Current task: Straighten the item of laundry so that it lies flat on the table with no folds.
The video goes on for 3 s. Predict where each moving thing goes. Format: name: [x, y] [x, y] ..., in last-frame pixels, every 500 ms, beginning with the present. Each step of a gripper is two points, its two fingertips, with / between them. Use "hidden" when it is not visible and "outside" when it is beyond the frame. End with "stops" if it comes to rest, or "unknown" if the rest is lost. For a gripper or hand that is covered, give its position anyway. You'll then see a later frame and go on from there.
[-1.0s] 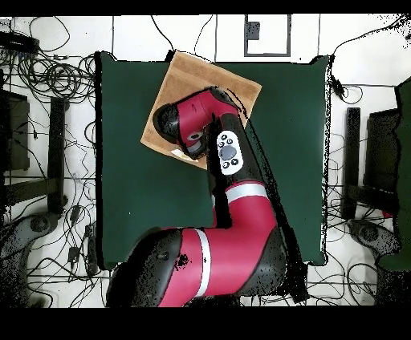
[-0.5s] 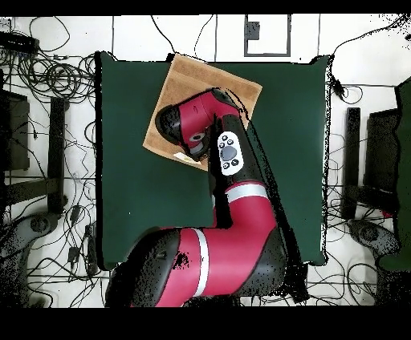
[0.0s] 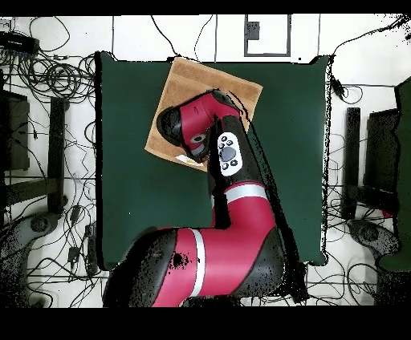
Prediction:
robot gripper: [202, 149]/[207, 151] [204, 152]/[209, 154] [205, 154]/[210, 156] [205, 155]/[215, 158] [208, 158]/[219, 160] [217, 158]/[230, 161] [218, 145]/[233, 148]

